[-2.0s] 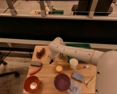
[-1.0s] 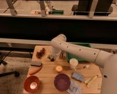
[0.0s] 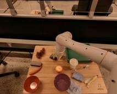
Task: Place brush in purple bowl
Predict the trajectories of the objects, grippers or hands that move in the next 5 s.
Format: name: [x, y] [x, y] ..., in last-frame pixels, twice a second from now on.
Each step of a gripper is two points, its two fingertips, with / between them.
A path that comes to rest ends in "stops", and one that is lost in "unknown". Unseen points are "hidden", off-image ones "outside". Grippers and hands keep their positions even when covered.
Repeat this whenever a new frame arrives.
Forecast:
black and gray brush: [53, 58] [55, 58] [56, 58] [57, 59] [58, 60] [60, 62] [62, 64] [63, 66] [64, 68] [65, 70] [66, 72]
robot's right gripper: [55, 59]/[54, 58] [56, 59]/[55, 59] [57, 59]/[57, 59] [59, 60]/[58, 59] [60, 61]/[60, 60] [62, 63]/[61, 62] [64, 65]/[63, 64] [66, 67]/[65, 66] [67, 69]/[66, 68] [68, 71]/[67, 70] [69, 72]/[68, 71]

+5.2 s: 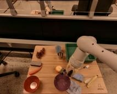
black and gray brush: [66, 73] [67, 76] [66, 80] [66, 82] [65, 83] [64, 83] [63, 84] [61, 84] [61, 84] [60, 83] [58, 80]
robot's right gripper: [69, 73]/[69, 73] [70, 78]/[69, 77] [70, 81]/[69, 81] [69, 84]/[68, 83] [67, 84]/[66, 83] [67, 84]/[66, 83] [66, 85]/[65, 84] [65, 85]/[64, 84] [64, 85]/[63, 85] [62, 84]/[61, 83] [60, 81]/[59, 80]

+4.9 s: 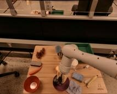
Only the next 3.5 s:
black and gray brush: [58, 81] [57, 77] [57, 77] [57, 76] [56, 75] hidden hidden hidden
purple bowl: [61, 82] [58, 79] [58, 78] [57, 77] [56, 78] [57, 86] [57, 82] [56, 84]
robot's right gripper: [61, 81]/[60, 81] [59, 78]/[58, 77] [61, 79]/[57, 75] [65, 81]/[54, 73] [65, 81]/[54, 72] [66, 80]/[54, 71] [67, 80]/[55, 71] [67, 80]/[56, 70]

